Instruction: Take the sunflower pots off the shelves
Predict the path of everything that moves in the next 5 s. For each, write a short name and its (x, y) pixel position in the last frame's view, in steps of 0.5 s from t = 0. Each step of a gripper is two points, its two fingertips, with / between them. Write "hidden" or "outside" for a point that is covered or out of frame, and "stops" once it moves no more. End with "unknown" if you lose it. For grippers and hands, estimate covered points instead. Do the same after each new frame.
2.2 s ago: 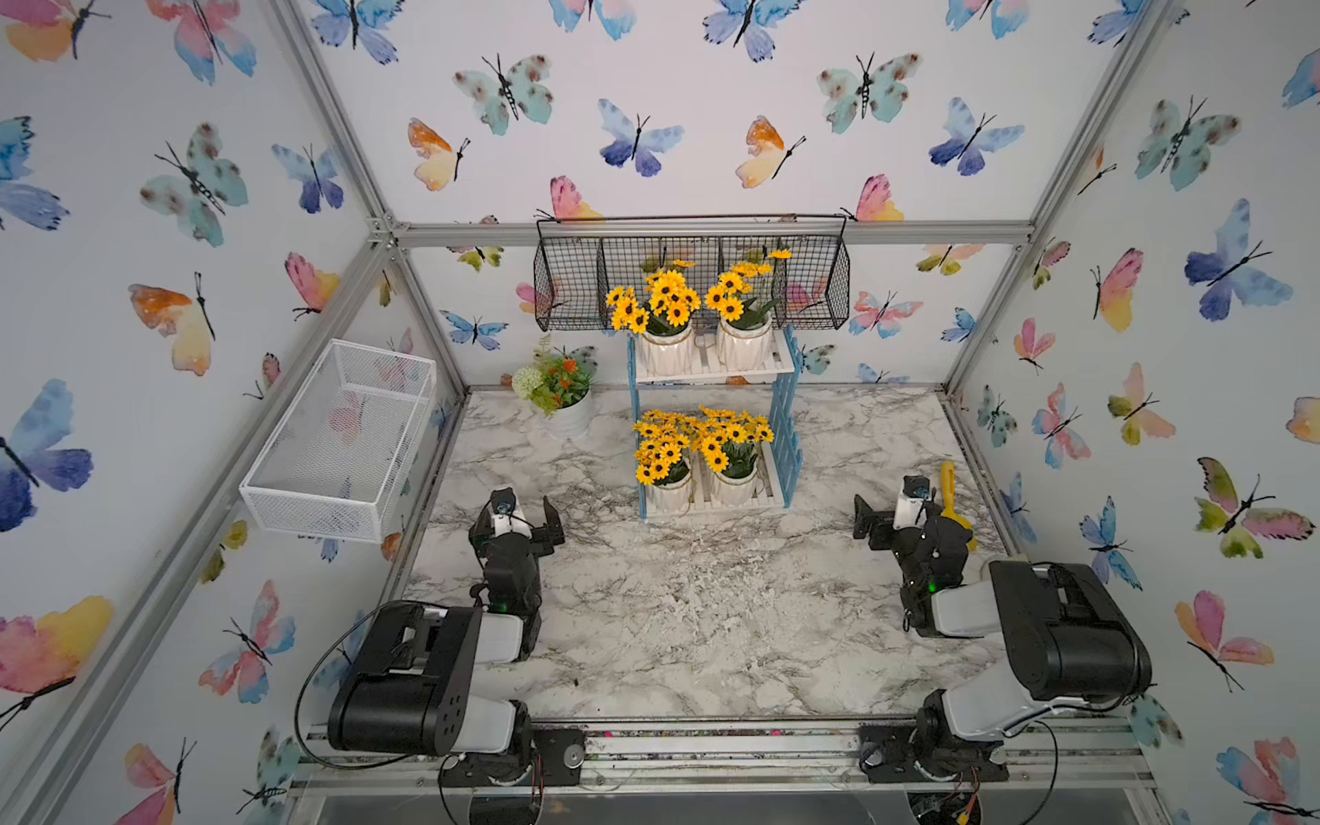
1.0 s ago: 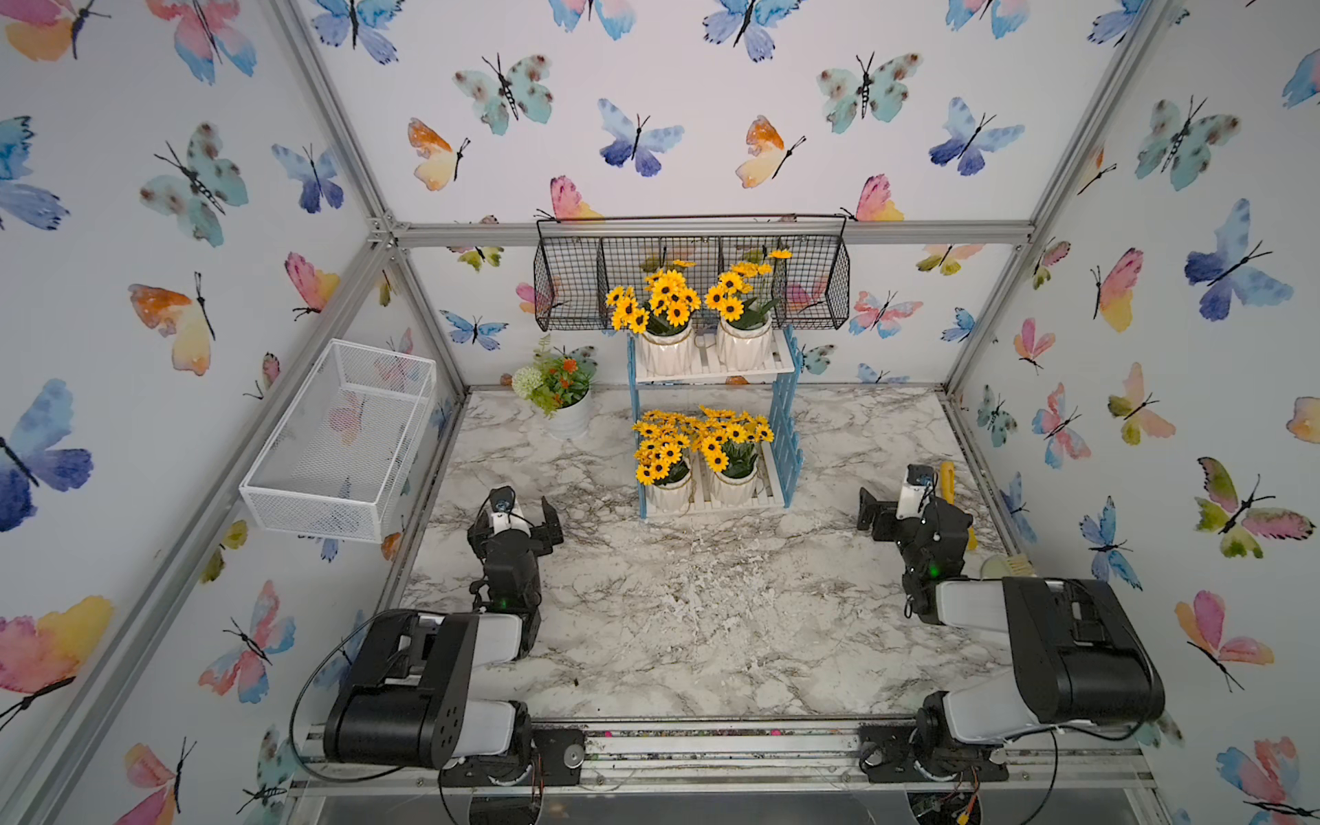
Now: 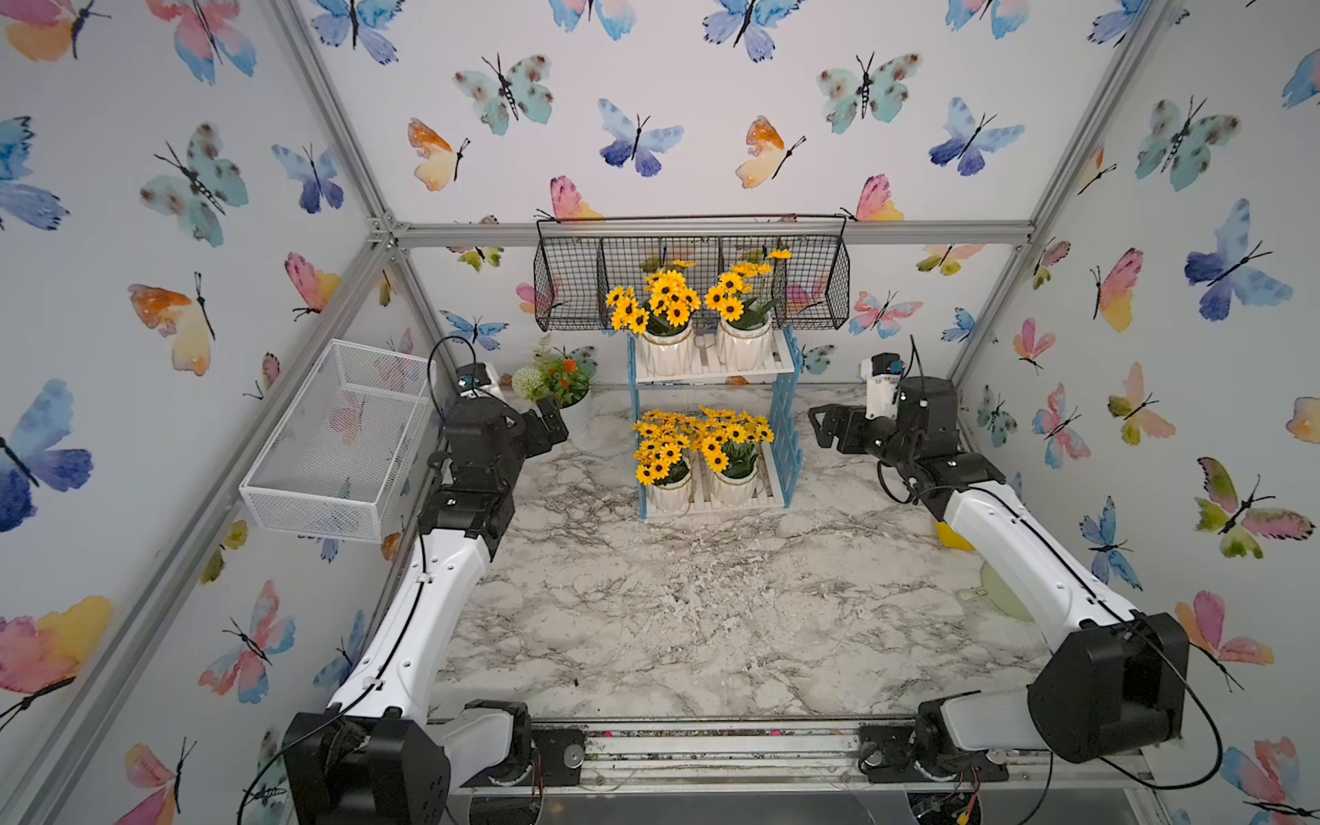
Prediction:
blue and white shelf: (714, 423) (714, 423) (714, 423) (714, 423) (714, 423) (714, 423) (714, 424) (718, 431) (721, 441) (717, 456) (714, 466)
white sunflower pot: (745, 320) (745, 320) (745, 320) (745, 320) (745, 320) (745, 320) (745, 321) (751, 329) (754, 340) (750, 353) (747, 362)
white sunflower pot: (662, 324) (662, 324) (662, 324) (662, 324) (662, 324) (662, 324) (662, 325) (667, 332) (670, 342) (663, 357) (658, 367)
white sunflower pot: (666, 462) (666, 462) (666, 462) (666, 462) (666, 462) (666, 462) (666, 464) (669, 470) (670, 481) (666, 498) (662, 509)
white sunflower pot: (734, 456) (734, 456) (734, 456) (734, 456) (734, 456) (734, 456) (734, 457) (737, 465) (740, 477) (737, 493) (734, 503)
robot's left gripper: (498, 417)/(556, 399) (534, 409)/(593, 400) (535, 411)/(594, 404) (535, 411)/(594, 403) (534, 411)/(593, 403) (535, 414)/(593, 406) stops
robot's right gripper: (812, 409)/(854, 411) (785, 430)/(821, 429) (786, 434)/(816, 434) (784, 436)/(809, 436) (788, 438)/(806, 438) (790, 439)/(795, 439) (787, 440)/(793, 440) (791, 453)/(797, 453) (797, 466)/(802, 466) (793, 481)/(799, 480) (792, 491)/(797, 490)

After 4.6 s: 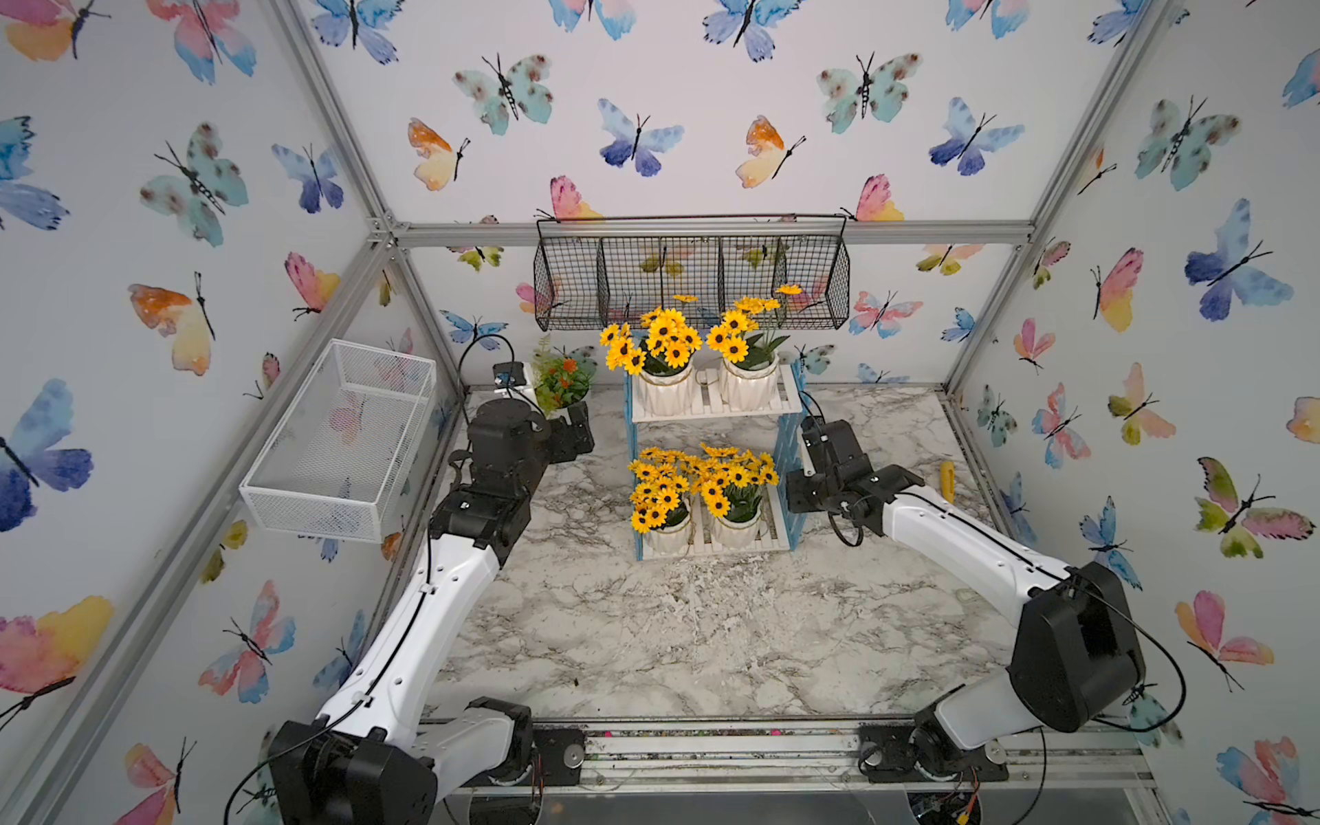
robot's left gripper: (525, 415)/(585, 407) (525, 416)/(585, 406) (524, 415)/(584, 406) (522, 414)/(582, 405) (516, 398)/(580, 392) (520, 386)/(582, 385) (518, 365)/(581, 368) (514, 362)/(578, 365) stops
robot's right gripper: (793, 485)/(798, 484) (792, 491)/(797, 490) (786, 492)/(799, 491) (772, 480)/(820, 472) (778, 454)/(823, 424) (794, 438)/(825, 397) (797, 427)/(811, 378) (792, 417)/(800, 369) (787, 398)/(795, 355) (769, 391)/(777, 351) (756, 387)/(765, 351)

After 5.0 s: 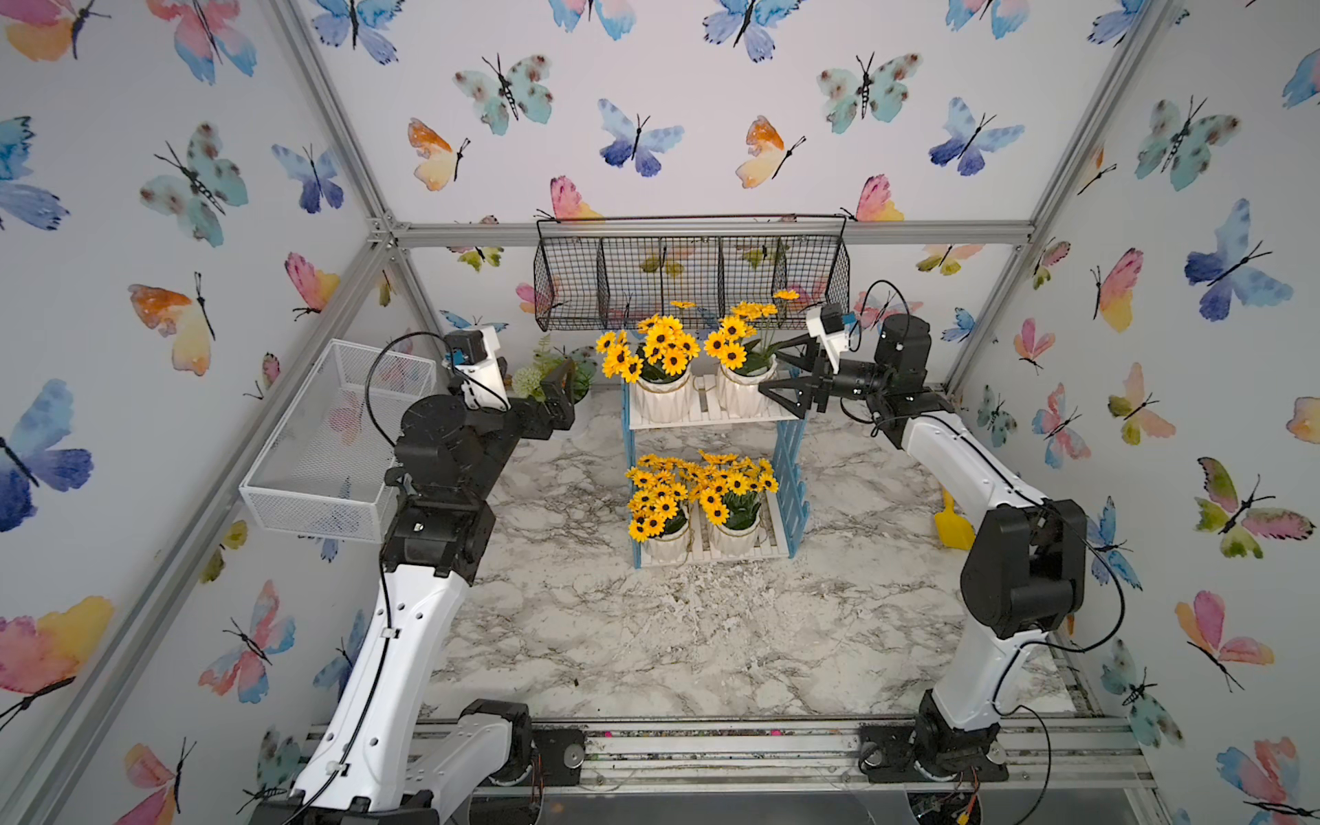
robot's right gripper: (756, 387)/(765, 351) (742, 388)/(751, 352) (735, 389)/(744, 353) (727, 390)/(737, 354) (727, 388)/(738, 352) (729, 393)/(741, 357) (731, 395)/(744, 358) (733, 397)/(745, 361) (734, 398)/(747, 362) (737, 402)/(751, 367) (744, 400)/(760, 361)

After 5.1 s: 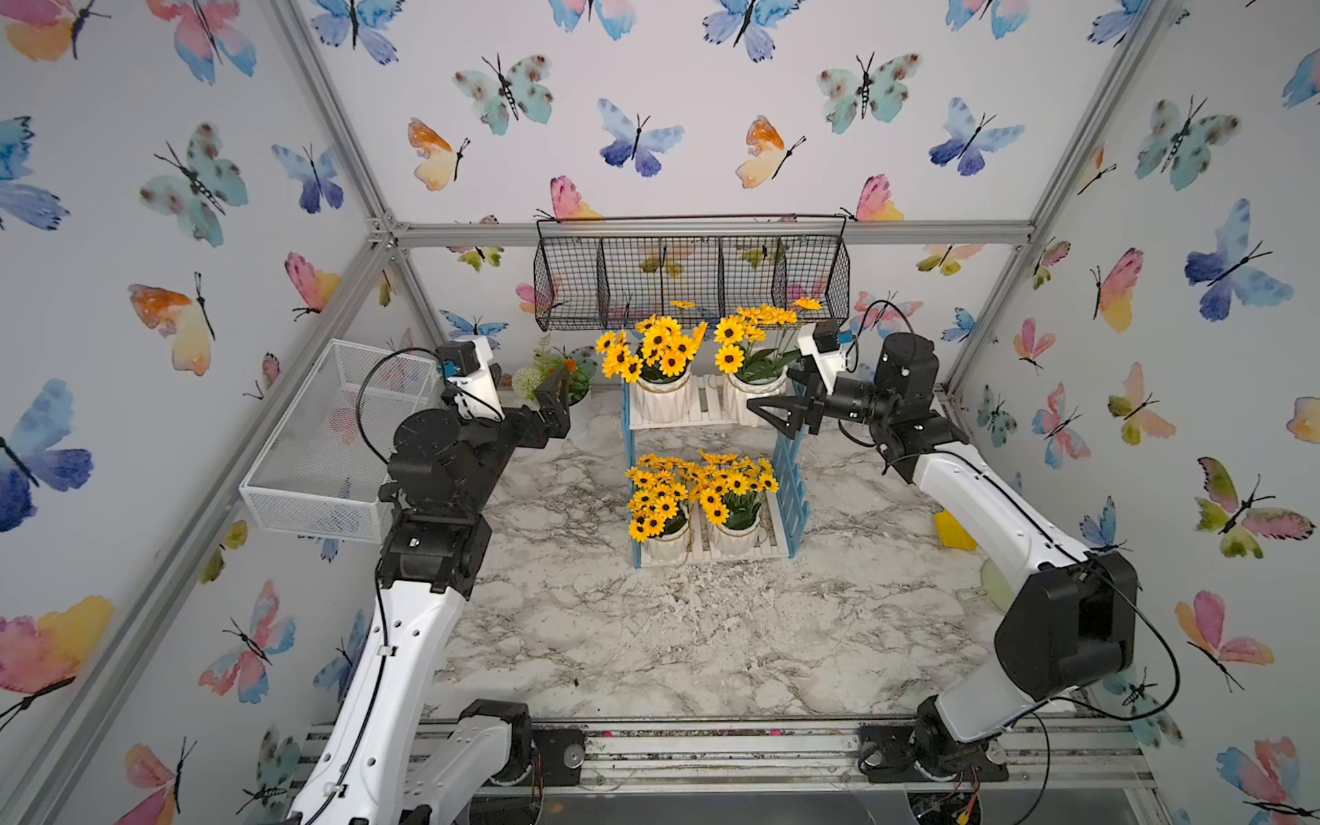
white sunflower pot: (757, 367) (751, 410) (745, 454) (738, 497) (725, 534) (713, 571) (695, 590) (677, 592) (662, 588) (648, 584) (646, 584)
robot's right gripper: (745, 404)/(761, 364) (745, 440)/(759, 397) (733, 493)/(745, 445) (736, 543)/(747, 493) (727, 593)/(738, 543) (716, 627)/(729, 577) (695, 642)/(710, 596) (680, 634)/(697, 590) (661, 629)/(678, 586) (647, 624)/(664, 581) (645, 624)/(661, 580)

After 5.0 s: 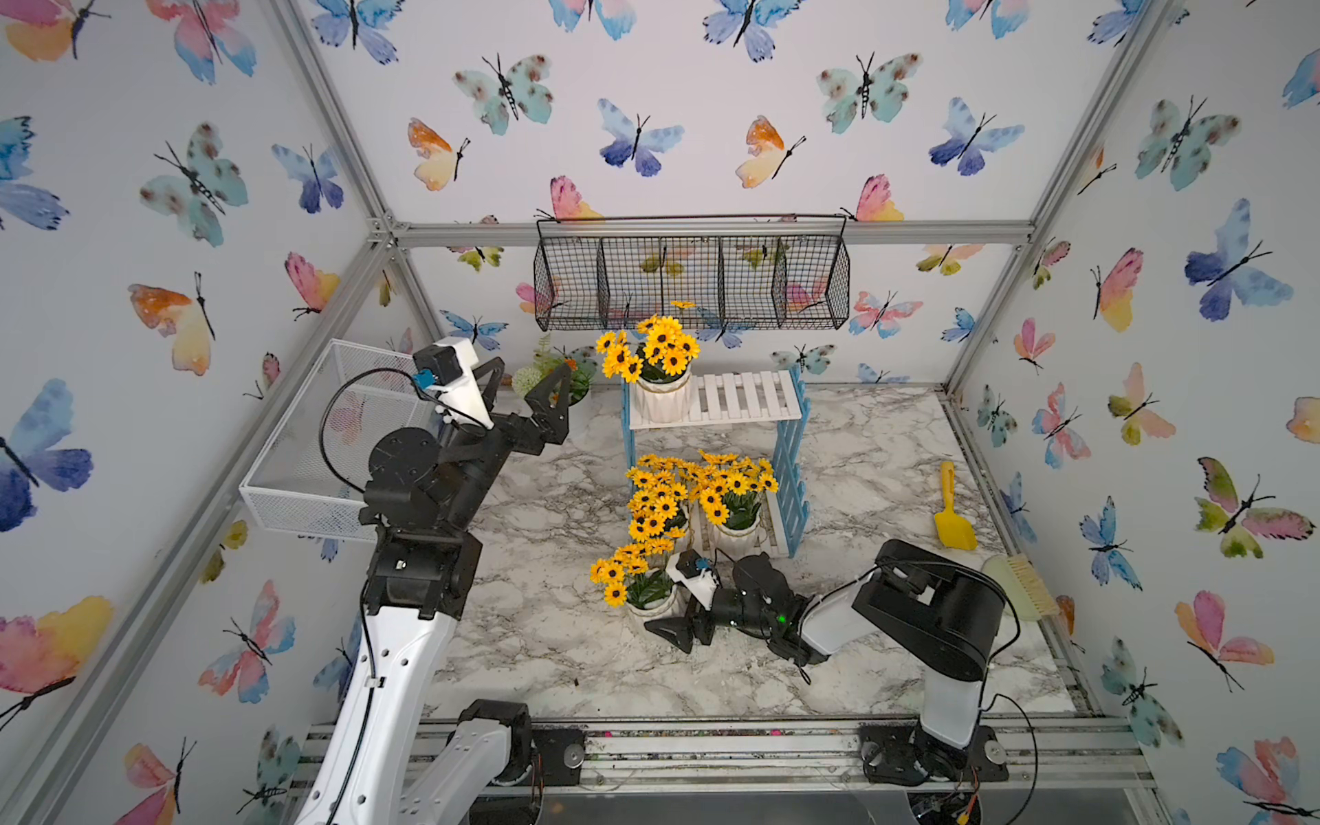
robot's left gripper: (501, 361)/(565, 367) (501, 361)/(565, 367) (503, 364)/(566, 369) (504, 364)/(566, 369) (509, 367)/(571, 375) (519, 357)/(582, 369) (558, 373)/(612, 403) (579, 375)/(628, 408) (600, 369)/(644, 403) (613, 365)/(652, 402) (624, 358)/(662, 396)
robot's right gripper: (645, 624)/(661, 580) (644, 624)/(660, 581) (642, 627)/(659, 582) (643, 627)/(660, 583) (655, 610)/(675, 560) (702, 523)/(746, 483) (791, 418)/(844, 404) (827, 383)/(869, 384) (826, 372)/(863, 373) stops

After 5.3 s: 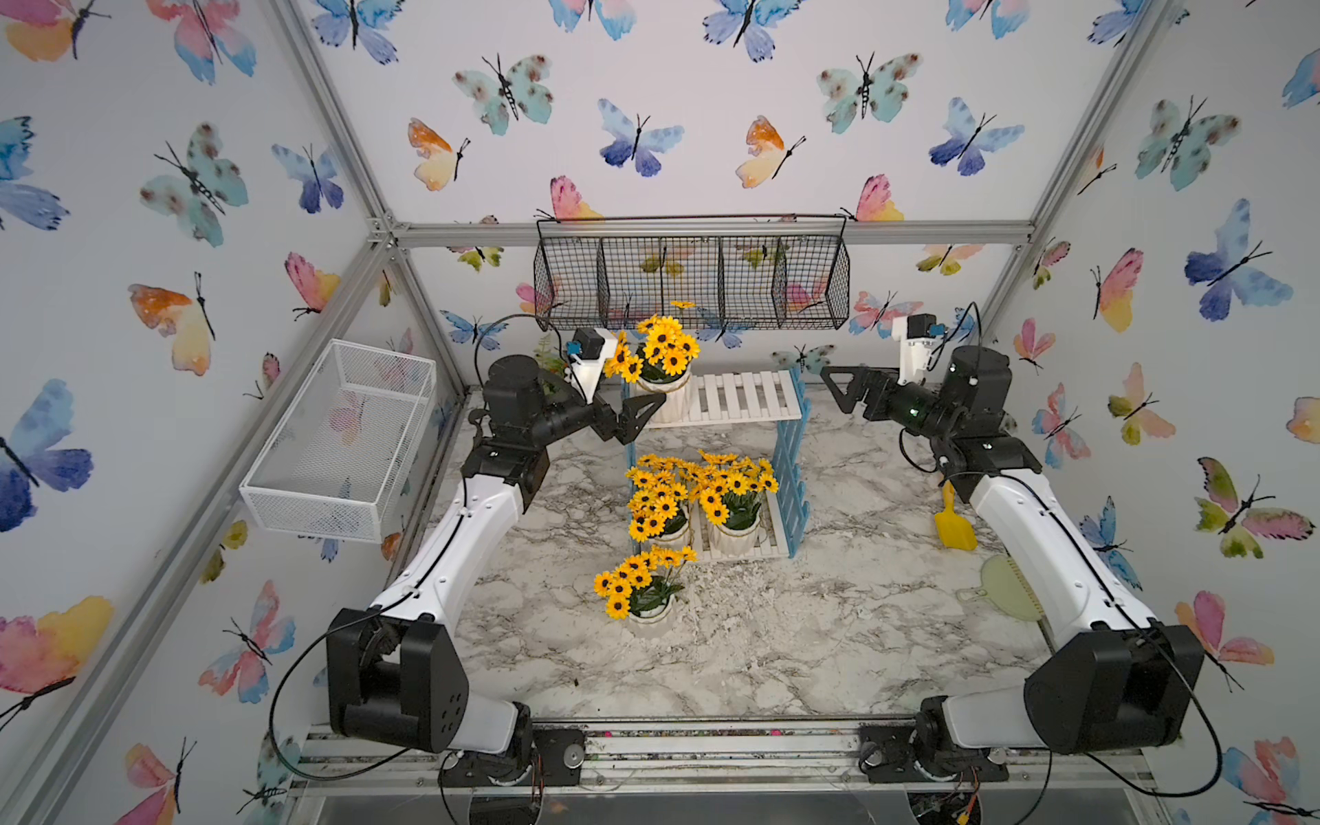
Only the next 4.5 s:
robot's left gripper: (627, 359)/(664, 396) (634, 355)/(671, 391) (643, 354)/(678, 390) (650, 352)/(684, 388) (653, 353)/(687, 389) (656, 353)/(689, 387) (656, 354)/(687, 385) (656, 352)/(687, 384) (658, 353)/(689, 385) (670, 359)/(673, 362)

